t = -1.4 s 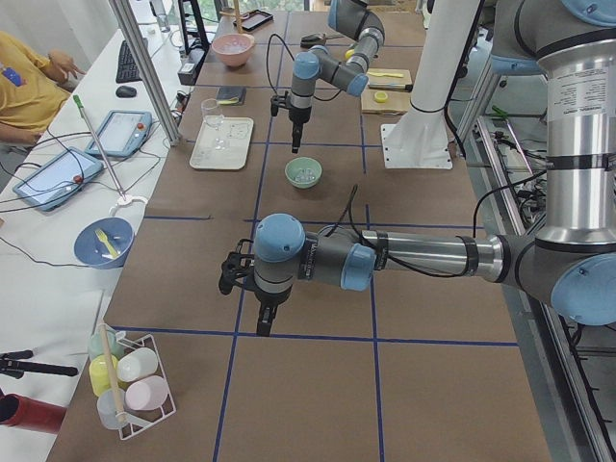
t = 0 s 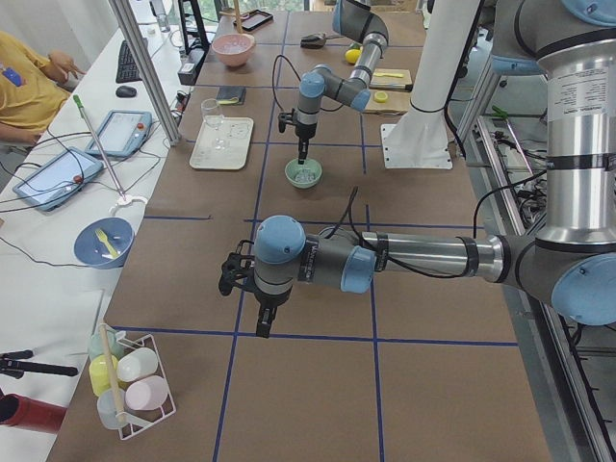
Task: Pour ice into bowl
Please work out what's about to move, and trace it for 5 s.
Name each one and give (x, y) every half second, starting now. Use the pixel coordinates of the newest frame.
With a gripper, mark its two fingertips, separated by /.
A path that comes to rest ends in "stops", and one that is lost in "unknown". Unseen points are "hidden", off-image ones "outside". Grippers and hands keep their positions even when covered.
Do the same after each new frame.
green bowl: (303, 172) (298, 168) (287, 146) (283, 110) (292, 74) (300, 46) (304, 54) (308, 61) (310, 67) stops
robot's left gripper: (264, 330)/(273, 295) (264, 330)/(274, 295) (265, 330)/(274, 296) (266, 331)/(275, 297) (272, 333)/(282, 299) stops
robot's right gripper: (301, 163)/(301, 157) (300, 158)/(300, 158) (285, 140)/(285, 139) (282, 93)/(282, 92) (286, 56)/(286, 56) (298, 37)/(298, 37) (304, 40)/(304, 40) (305, 54)/(305, 54) (308, 61)/(308, 61) (305, 61)/(304, 57) (298, 35)/(296, 28)

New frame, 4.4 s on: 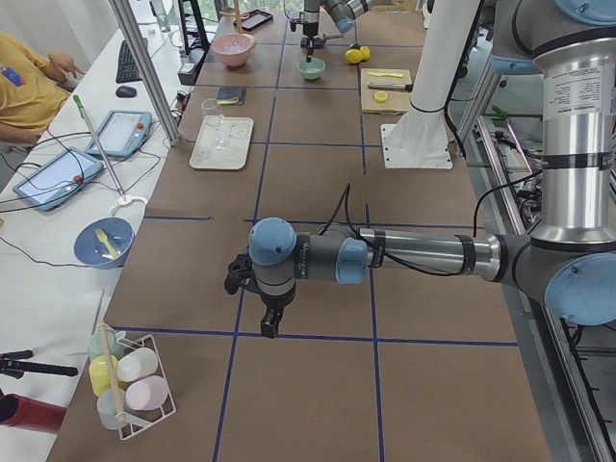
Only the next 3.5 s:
robot's right gripper: (307, 62)/(306, 59) (299, 43)/(297, 36) (302, 10)/(301, 1) (315, 5)/outside stops

